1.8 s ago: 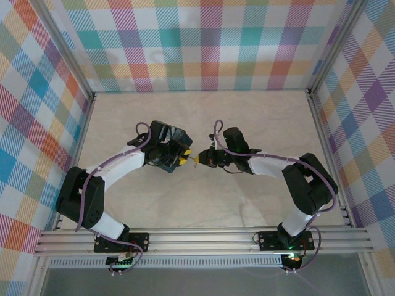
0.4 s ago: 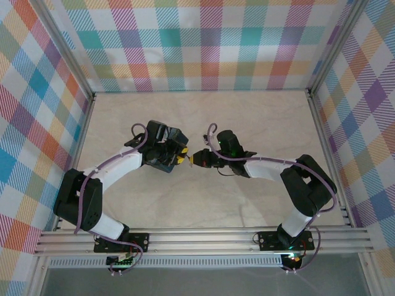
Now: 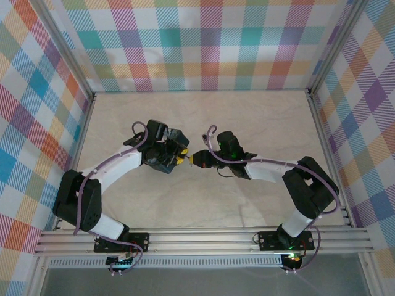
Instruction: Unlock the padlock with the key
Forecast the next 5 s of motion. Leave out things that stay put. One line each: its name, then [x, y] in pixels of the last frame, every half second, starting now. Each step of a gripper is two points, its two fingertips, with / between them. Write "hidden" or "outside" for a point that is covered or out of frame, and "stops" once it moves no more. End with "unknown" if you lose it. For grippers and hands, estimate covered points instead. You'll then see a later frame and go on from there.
small silver key: [189, 158] [188, 158] [185, 158] [184, 157] [183, 155] [184, 157] [184, 157] [185, 158] [187, 163] stops
robot's left gripper: [184, 158]/[187, 153] [183, 159]/[186, 154] [180, 158]/[183, 153] [181, 157]/[184, 152] [179, 157]/[182, 152] [180, 160]/[182, 155] [180, 157]/[182, 152] [181, 159]/[184, 154] [181, 168]/[186, 159] [180, 168]/[187, 159] [180, 165]/[185, 158]
robot's right gripper: [190, 159]/[190, 159] [189, 160]/[189, 160] [185, 159]/[185, 159] [185, 157]/[185, 156] [183, 157]/[183, 157] [182, 159]/[183, 159] [182, 155]/[182, 155] [184, 157]/[184, 157] [187, 162]/[187, 162] [187, 166]/[187, 166] [186, 163]/[186, 163]

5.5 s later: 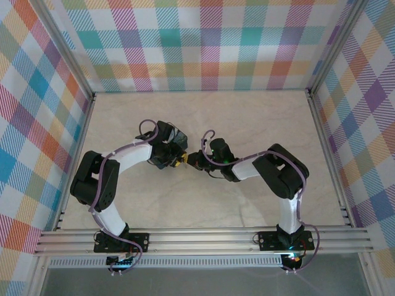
robot's right gripper: [185, 160]/[185, 160] [189, 161]/[192, 163] [187, 168]/[190, 163] [185, 164]/[186, 158] [184, 166]/[185, 161] [182, 162]/[182, 161] [184, 160]/[184, 160] [190, 161]/[190, 162] [187, 166]/[190, 158] [185, 165]/[185, 159] [183, 164]/[184, 159]

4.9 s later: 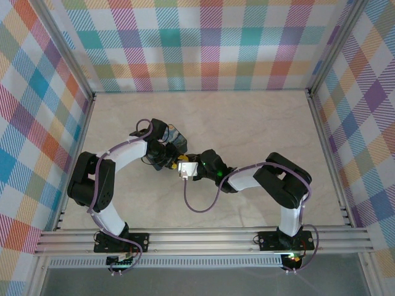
robot's right gripper: [184, 164]/[184, 159] [183, 165]/[184, 159] [180, 164]/[181, 159] [182, 165]/[183, 160] [182, 165]/[182, 161] [182, 162]/[182, 160] [181, 163]/[181, 161] [183, 161]/[184, 161] [186, 160]/[186, 159] [192, 155]/[196, 153] [184, 165]/[184, 161]

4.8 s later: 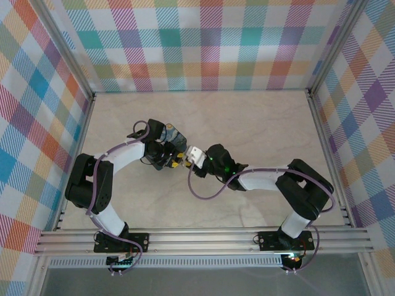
robot's right gripper: [186, 161]/[189, 157] [182, 167]/[182, 162] [178, 162]/[178, 158] [181, 161]/[181, 156] [181, 160]/[181, 157] [180, 159]/[180, 158] [178, 160]/[178, 157] [178, 161]/[177, 157] [177, 161]/[177, 158] stops

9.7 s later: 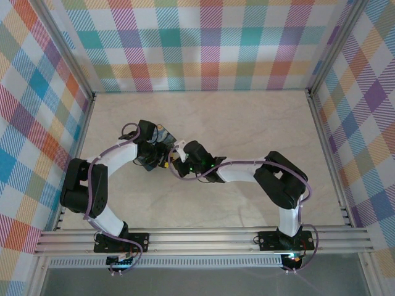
robot's right gripper: [174, 162]/[174, 162] [174, 163]/[174, 163] [182, 175]/[184, 169] [173, 163]/[173, 157] [173, 164]/[173, 158] [175, 163]/[174, 159] [173, 161]/[173, 159] [173, 164]/[172, 160] [173, 164]/[171, 160] [172, 164]/[171, 162] [167, 163]/[167, 162]

